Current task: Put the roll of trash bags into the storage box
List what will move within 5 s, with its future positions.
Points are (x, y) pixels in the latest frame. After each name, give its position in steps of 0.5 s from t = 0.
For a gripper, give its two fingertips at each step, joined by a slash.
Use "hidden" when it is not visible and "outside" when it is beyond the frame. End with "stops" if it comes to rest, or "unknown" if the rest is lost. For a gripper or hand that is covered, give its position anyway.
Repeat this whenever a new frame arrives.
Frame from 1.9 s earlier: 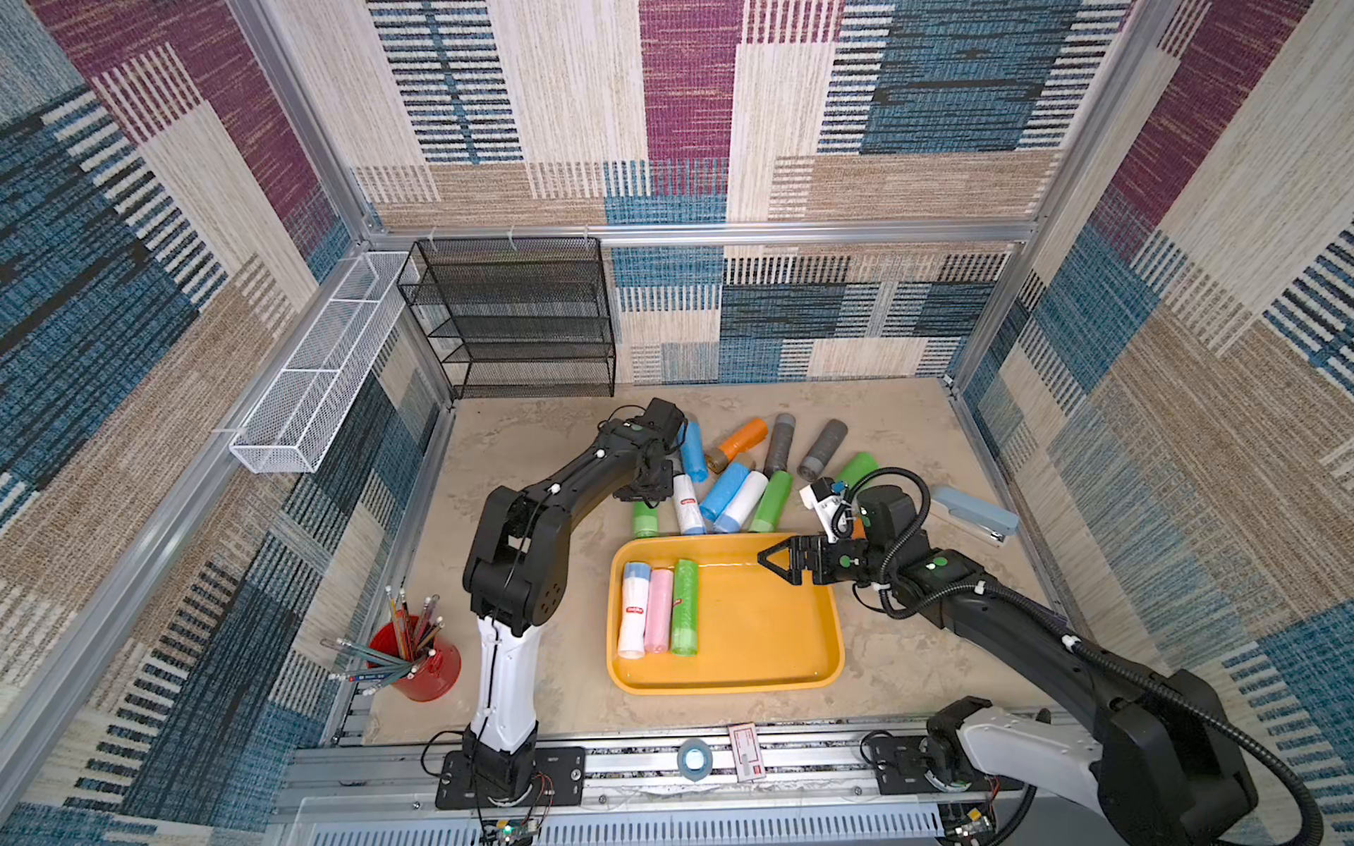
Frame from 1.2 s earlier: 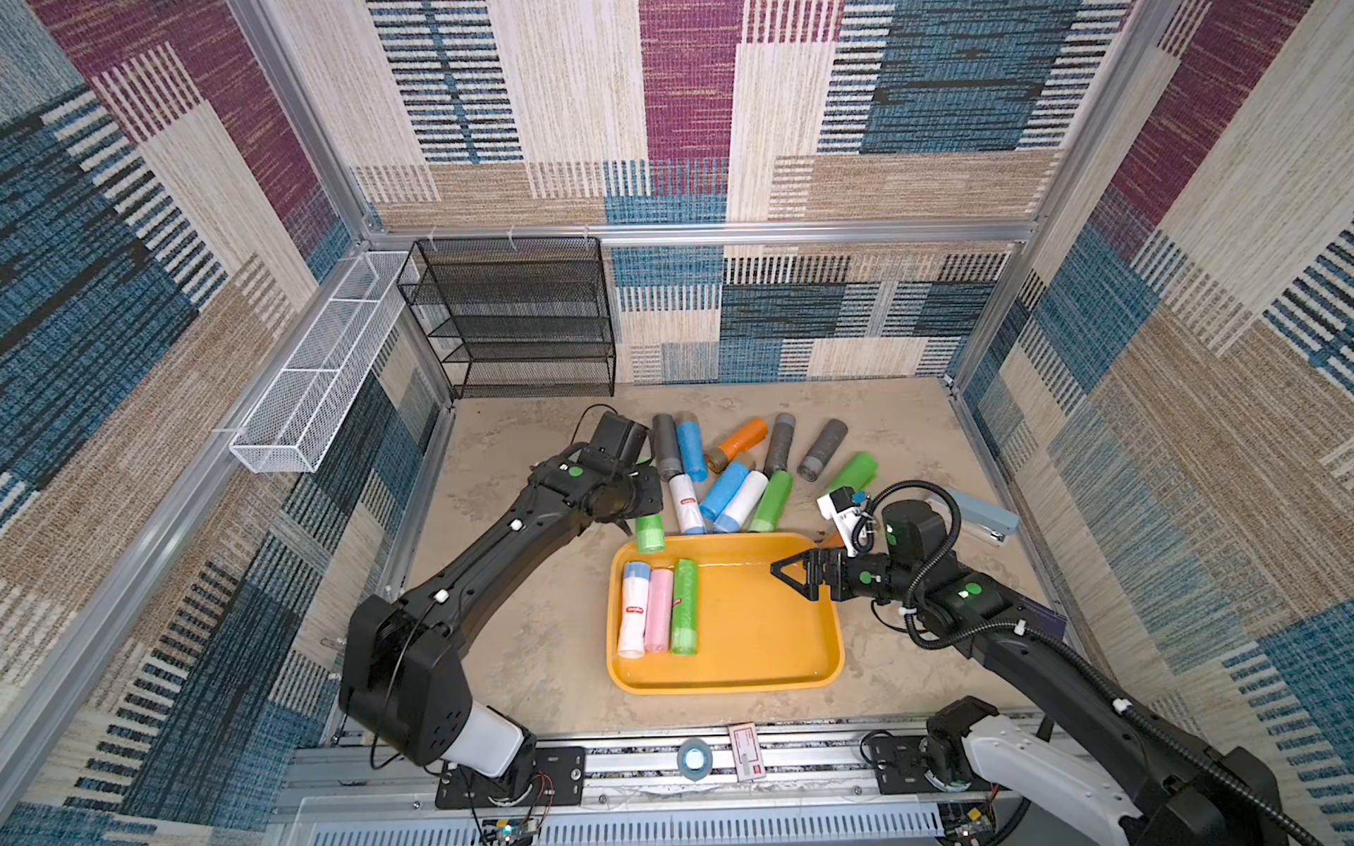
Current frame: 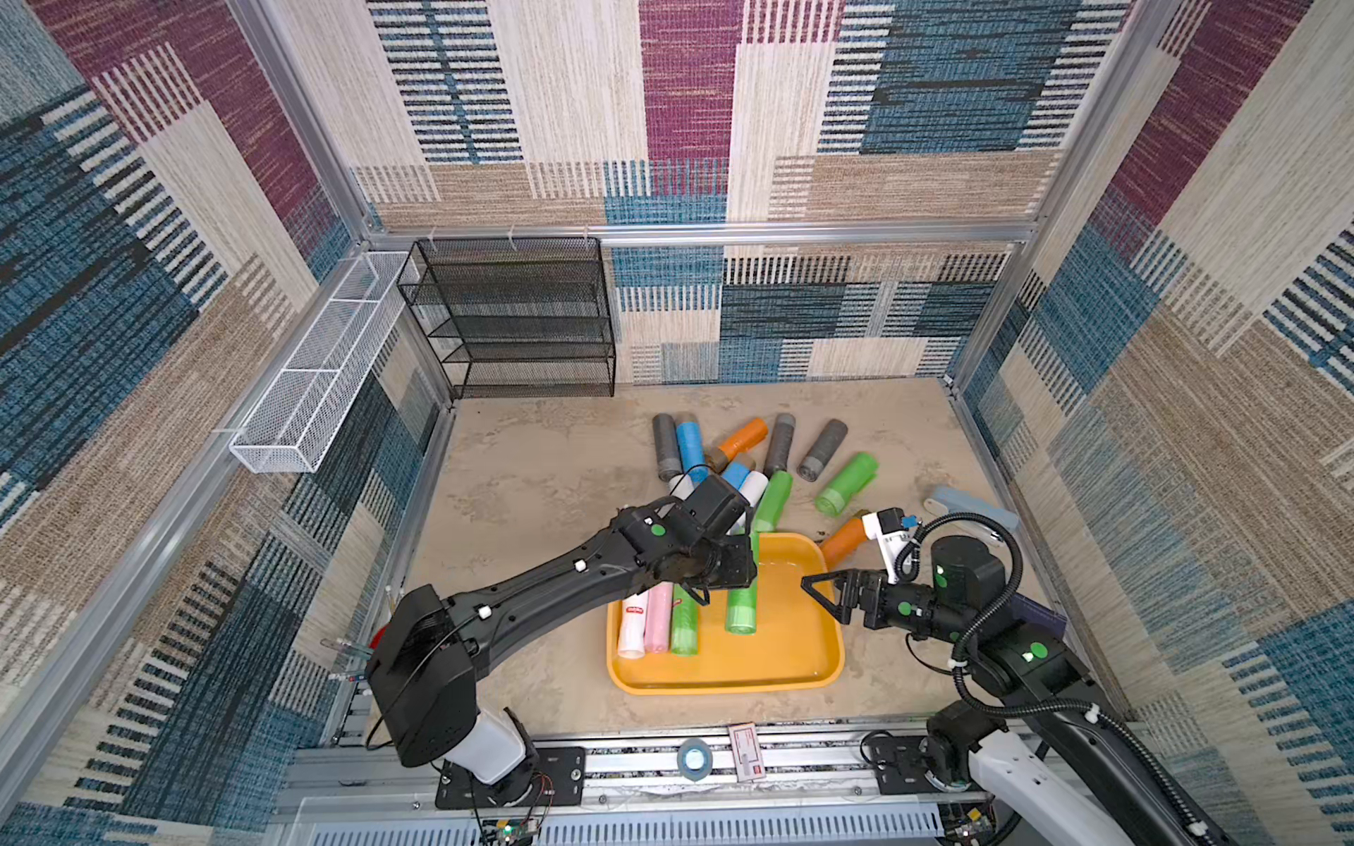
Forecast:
green trash bag roll: (741, 590) (715, 607) (711, 601) (707, 603) stops
robot's left gripper: (736, 572)/(754, 571) (707, 593)/(727, 591) (704, 587)/(723, 588) (702, 592)/(721, 593) (697, 593)/(716, 595) (693, 596)/(712, 598) (692, 598)/(710, 600) (689, 600)/(714, 603) (689, 596)/(717, 598) (684, 560)/(715, 561) (663, 491)/(690, 490)
robot's right gripper: (803, 582)/(834, 582) (791, 589)/(823, 589) (788, 581)/(822, 579) (792, 575)/(826, 571) (792, 575)/(827, 571) (792, 575)/(827, 571) (792, 577)/(826, 572) (792, 577)/(826, 572) (793, 576)/(827, 571) (790, 578)/(823, 574) (778, 561)/(810, 558)

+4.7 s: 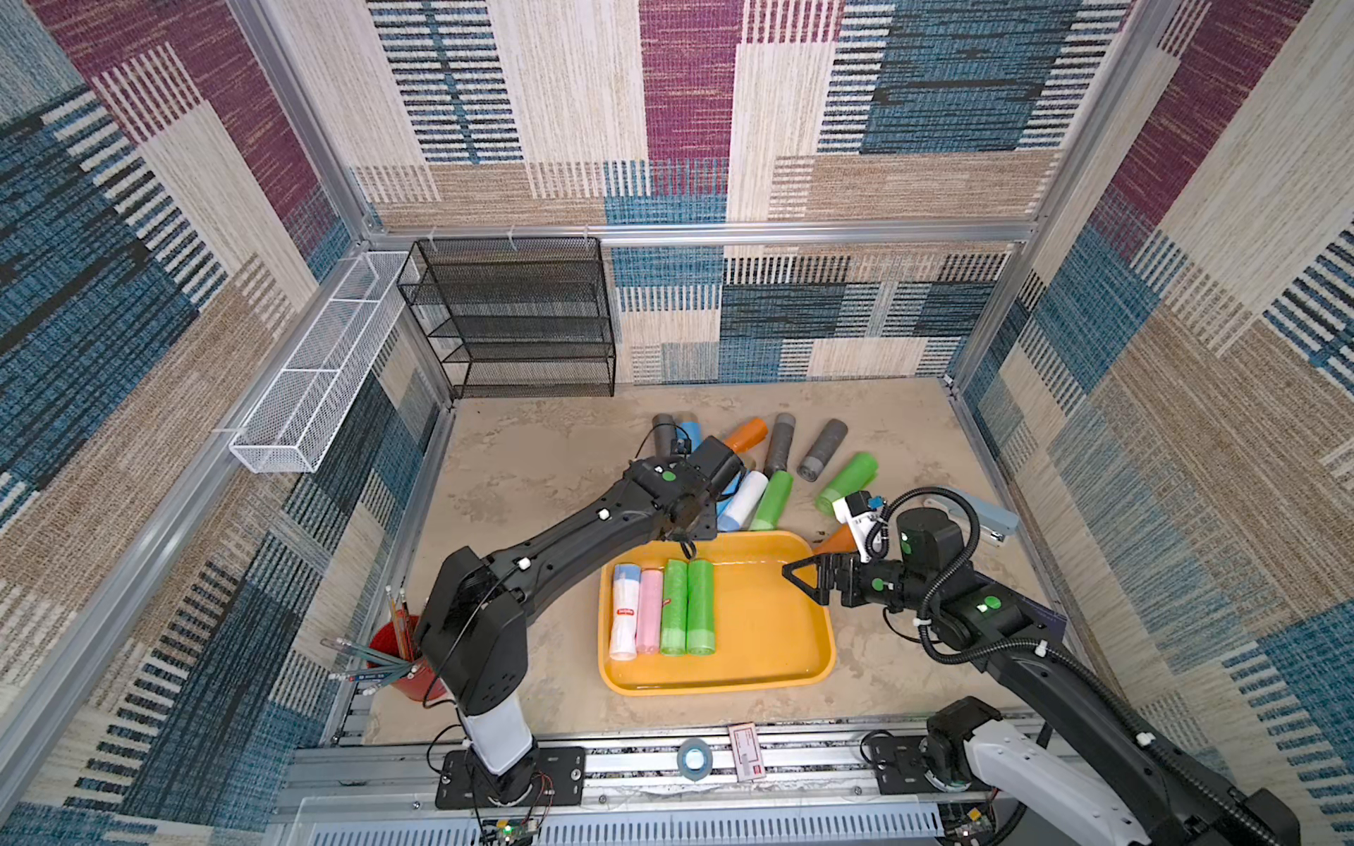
white roll with blue end: (688, 503) (688, 503) (688, 503) (670, 494) (652, 484) (649, 494) (668, 534) (688, 573) (717, 588) (734, 602) (731, 607)
robot's left gripper: (669, 522)/(699, 522) (672, 493)/(698, 491) (671, 501)/(696, 500) (677, 501)/(694, 499) (646, 482)/(663, 479) (613, 452)/(631, 448) (637, 518)/(655, 512) (680, 546)/(698, 541) (719, 561)/(738, 559) (726, 582)/(746, 583) (724, 587)/(744, 588)

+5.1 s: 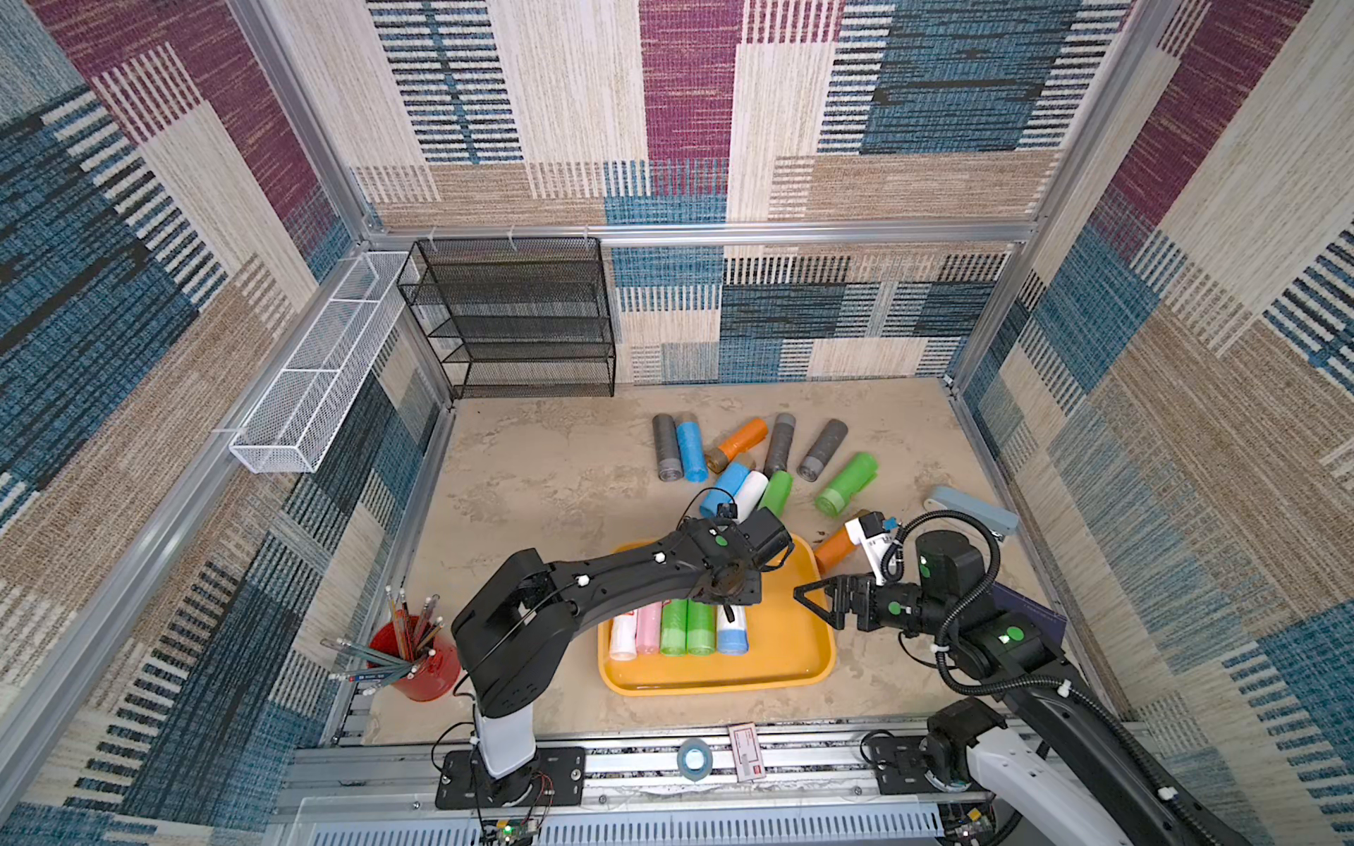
robot's left gripper: (722, 588)/(742, 588) (715, 591)/(734, 592) (717, 592)/(736, 593) (717, 594)/(736, 595) (715, 595)/(736, 596) (713, 594)/(739, 595) (711, 589)/(741, 590) (709, 580)/(740, 581) (701, 560)/(735, 563) (671, 481)/(703, 482) (659, 445)/(687, 442)
robot's right gripper: (795, 592)/(825, 588) (795, 593)/(824, 589) (794, 593)/(824, 589) (795, 593)/(824, 588) (795, 593)/(824, 588) (795, 593)/(824, 588) (795, 593)/(824, 588) (795, 588)/(825, 586) (796, 568)/(830, 574) (790, 554)/(822, 557) (770, 532)/(801, 532)

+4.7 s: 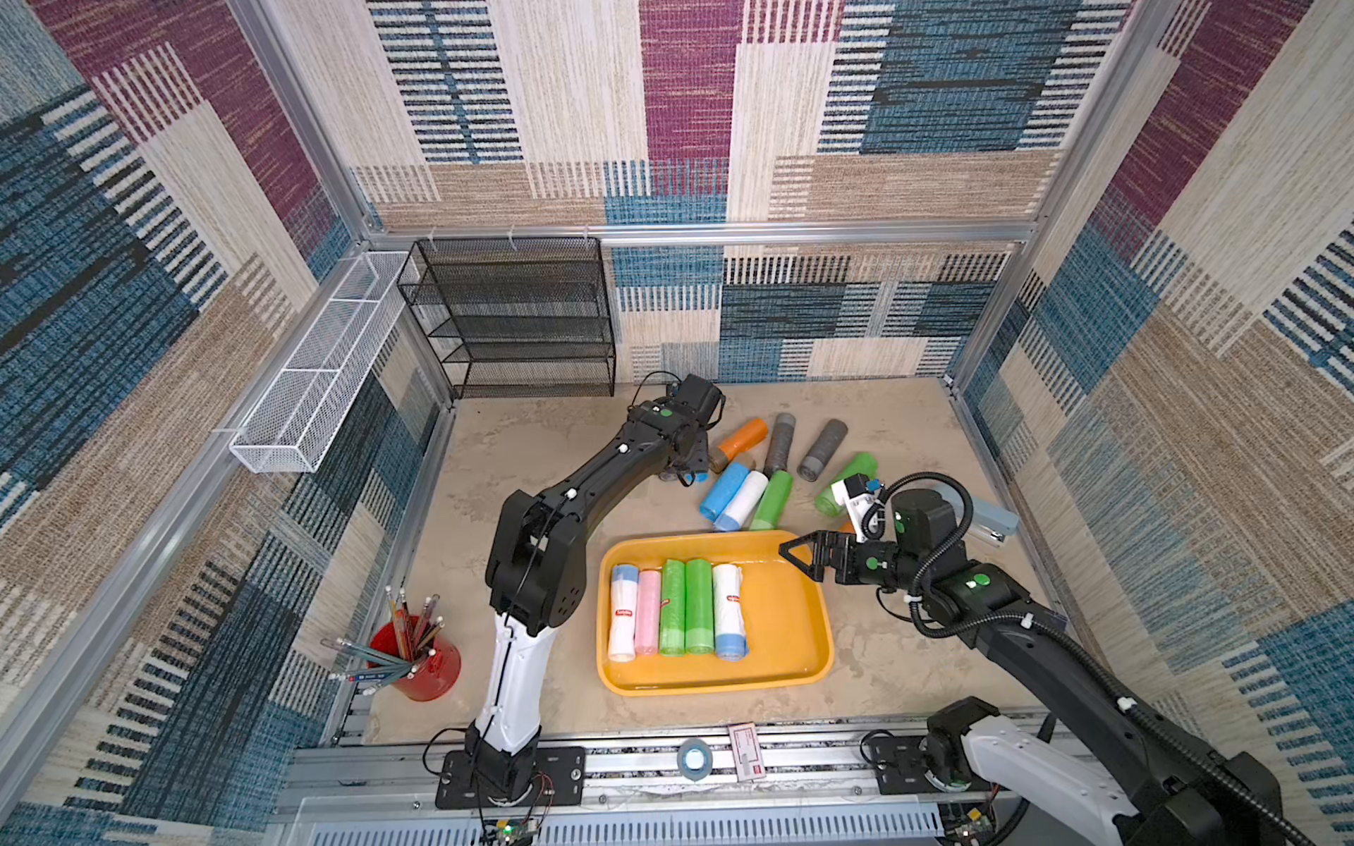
gray trash bag roll: (666, 446) (666, 446) (664, 448) (658, 478) (663, 509) (709, 548) (749, 580) (770, 592) (765, 597) stops
robot's left gripper: (664, 460)/(694, 459) (655, 452)/(682, 449) (658, 461)/(675, 459) (629, 465)/(648, 462) (657, 514)/(676, 510) (704, 554)/(724, 550) (739, 588)/(759, 585) (761, 601)/(781, 598) (753, 613)/(773, 610) stops
robot's right gripper: (781, 549)/(813, 551) (766, 530)/(796, 530) (764, 536)/(795, 536) (779, 556)/(811, 553) (793, 574)/(825, 575) (798, 586)/(830, 586) stops

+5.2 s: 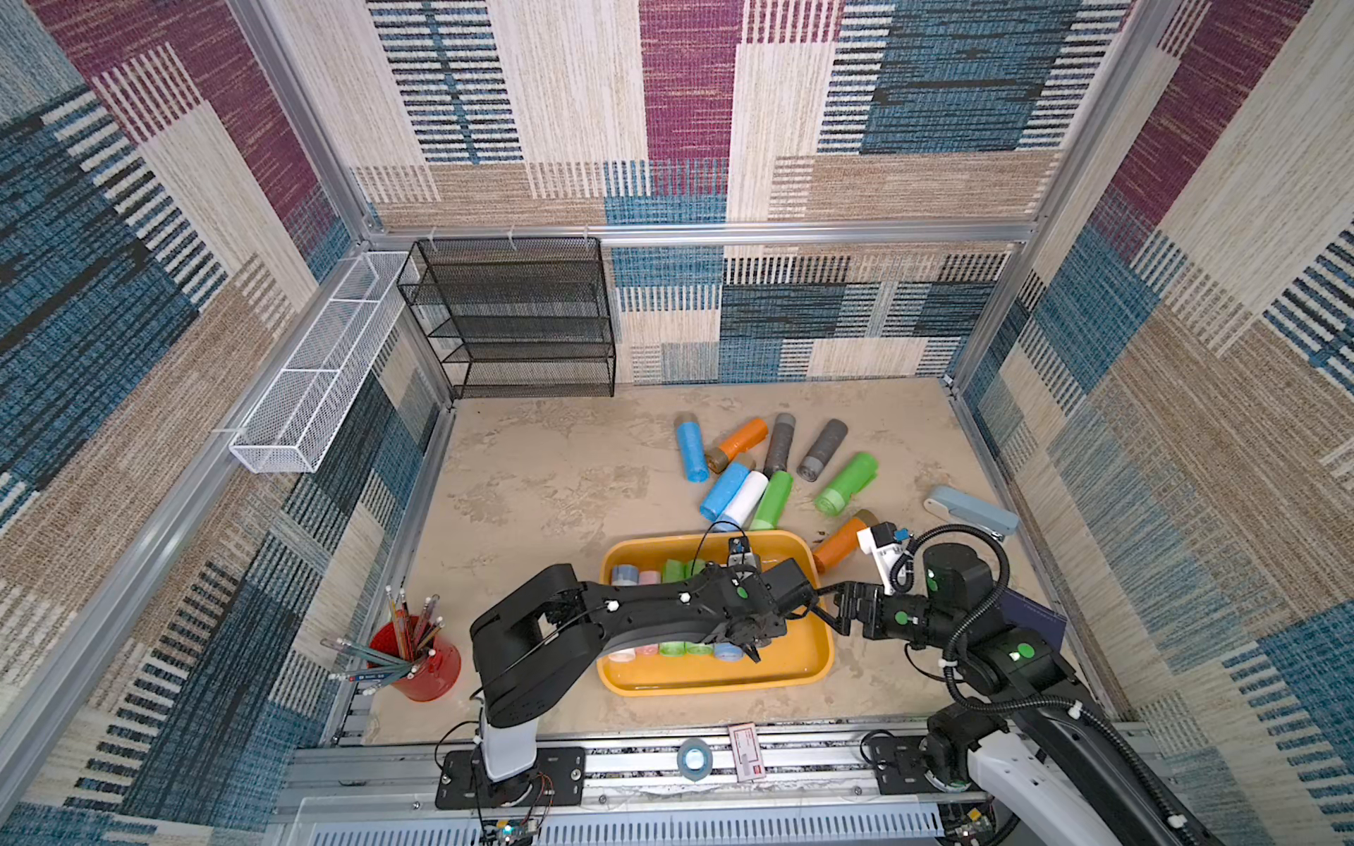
robot's left gripper: (745, 617)/(766, 614) (744, 618)/(767, 615) (744, 617)/(769, 614) (742, 616)/(770, 612) (742, 615)/(769, 611) (742, 610)/(768, 607) (736, 599)/(763, 595) (693, 560)/(724, 556) (687, 509)/(717, 505) (684, 472)/(712, 470) (680, 457)/(705, 455)
robot's right gripper: (803, 598)/(833, 600) (803, 600)/(833, 602) (803, 600)/(833, 602) (803, 600)/(834, 601) (803, 600)/(833, 602) (803, 600)/(833, 601) (802, 594)/(833, 596) (798, 585)/(829, 588) (791, 578)/(823, 580) (784, 566)/(817, 567) (779, 562)/(813, 562)

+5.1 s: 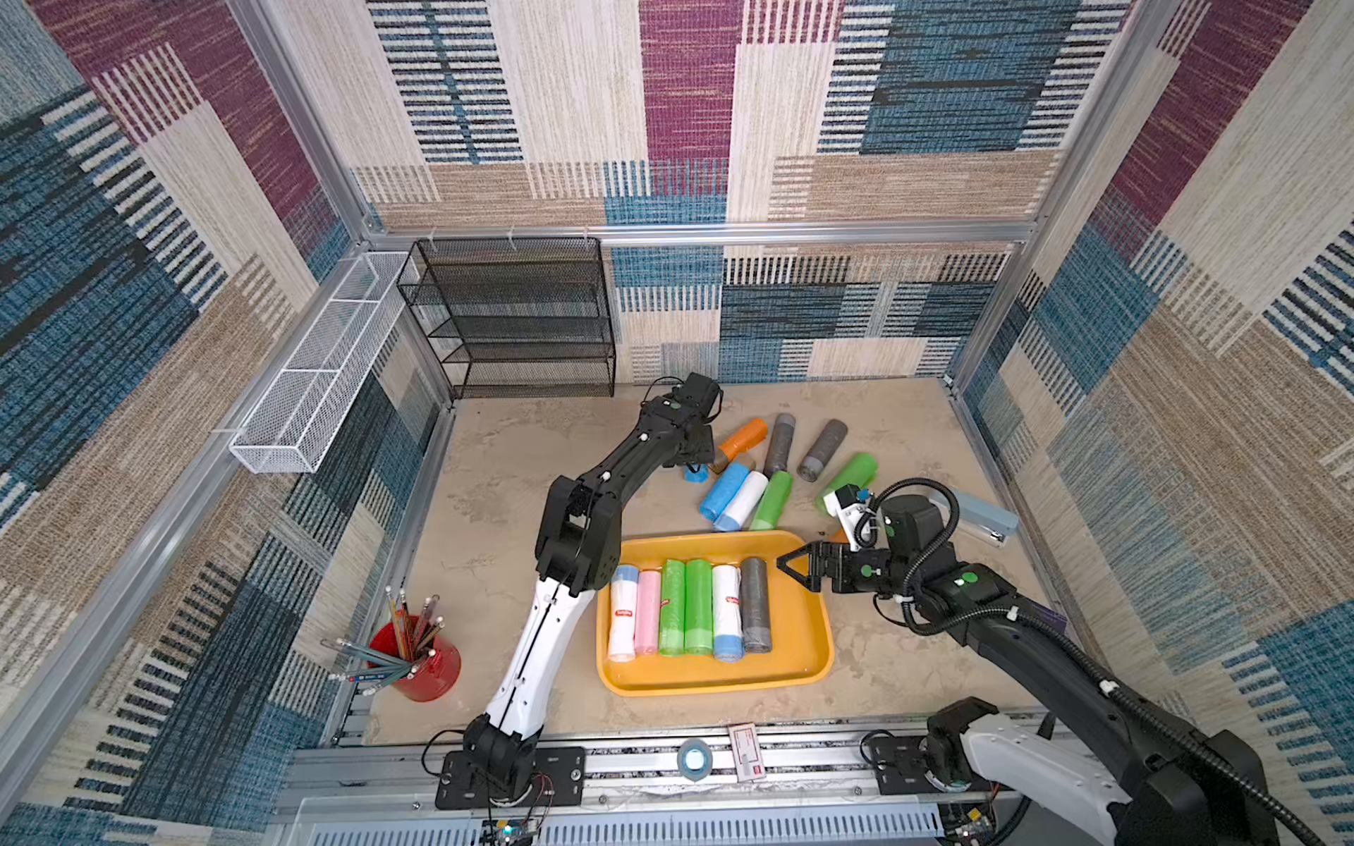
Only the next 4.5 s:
blue trash bag roll: (690, 446) (676, 446) (667, 457) (680, 511) (734, 563) (775, 586) (785, 588) (787, 596) (779, 601) (770, 603)
robot's left gripper: (679, 457)/(704, 454) (684, 464)/(700, 461) (656, 463)/(673, 461) (678, 522)/(697, 520) (730, 578)/(750, 576) (772, 613)/(792, 612) (775, 618)/(794, 613) (781, 628)/(799, 624) (773, 631)/(790, 625) (764, 634)/(786, 626)
robot's right gripper: (779, 562)/(812, 563) (779, 558)/(812, 559) (821, 532)/(861, 544) (862, 500)/(907, 519) (835, 551)/(874, 567) (834, 571)/(869, 585) stops

